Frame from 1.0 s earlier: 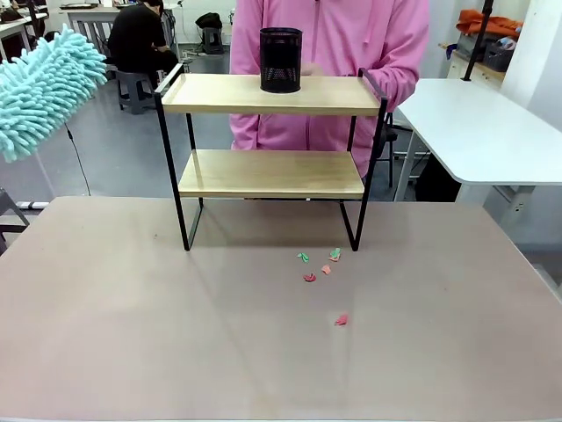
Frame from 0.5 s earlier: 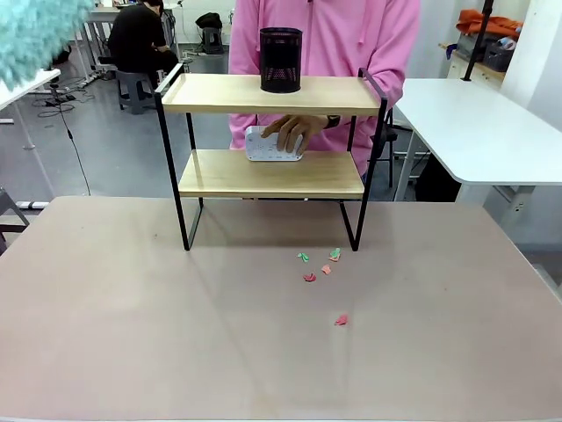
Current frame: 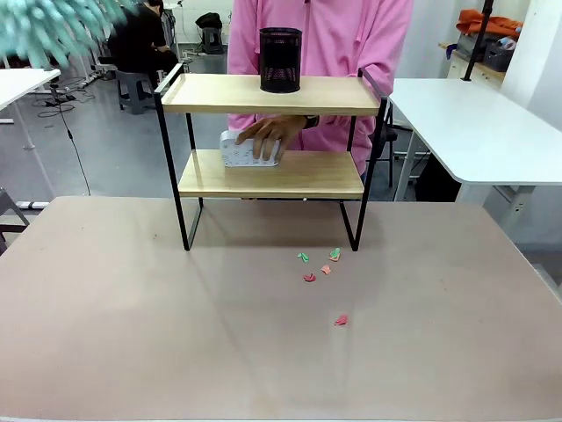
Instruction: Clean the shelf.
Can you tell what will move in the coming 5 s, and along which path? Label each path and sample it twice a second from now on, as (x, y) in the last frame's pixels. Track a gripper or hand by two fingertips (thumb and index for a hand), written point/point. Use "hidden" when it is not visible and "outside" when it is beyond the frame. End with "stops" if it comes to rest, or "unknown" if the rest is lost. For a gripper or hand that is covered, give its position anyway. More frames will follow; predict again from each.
teal microfiber duster: (18, 26) (183, 145) (210, 200) (237, 255) (243, 274) (249, 281) (253, 281) (255, 281) (256, 282) (257, 284) (318, 271)
person's hand: (249, 134)/(235, 143) outside outside (365, 186)/(371, 200) outside outside outside outside outside outside (364, 185)/(368, 199)
robot's left gripper: outside (27, 195)/(37, 194) (72, 236)/(81, 235) (94, 256)/(102, 256) (97, 267)/(105, 267) (107, 265)/(115, 265) (116, 265)/(122, 264) (120, 265)/(127, 265) (120, 266)/(127, 266) (120, 259)/(140, 257) (92, 215)/(124, 219)
robot's right gripper: outside outside (524, 204)/outside (383, 239)/(423, 257) (362, 267)/(394, 284) (362, 282)/(388, 299) (361, 311)/(366, 316) (366, 319)/(367, 319) (365, 318)/(369, 323) (366, 320)/(370, 324) (390, 314)/(395, 317)

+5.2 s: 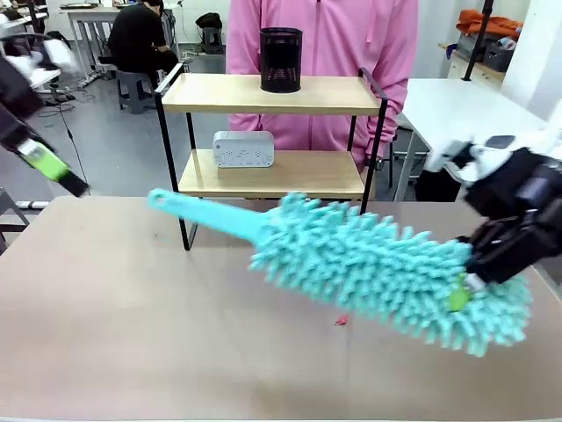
teal microfiber duster: (348, 264) (470, 148) (491, 174) (506, 197) (499, 206) (494, 212) (493, 208) (460, 162) (407, 88) (355, 14) (342, 14)
person's hand: (364, 185)/(368, 199) (365, 186)/(370, 201) (368, 187)/(371, 200) (378, 185)/(383, 195) (419, 173)/(436, 174) (450, 165)/(431, 171) (449, 162)/(432, 169) (425, 138)/(410, 146) (384, 101)/(374, 108) (344, 64)/(338, 71) (335, 63)/(330, 71)
robot's left gripper: (62, 181)/(89, 195) (46, 157)/(53, 190) stops
robot's right gripper: (430, 306)/(437, 307) outside outside (524, 240)/(528, 235) (519, 243)/(522, 237) (514, 244)/(517, 238) (511, 255)/(531, 221) (515, 243)/(535, 214) (524, 250)/outside (432, 246)/(452, 204) (413, 242)/(427, 200)

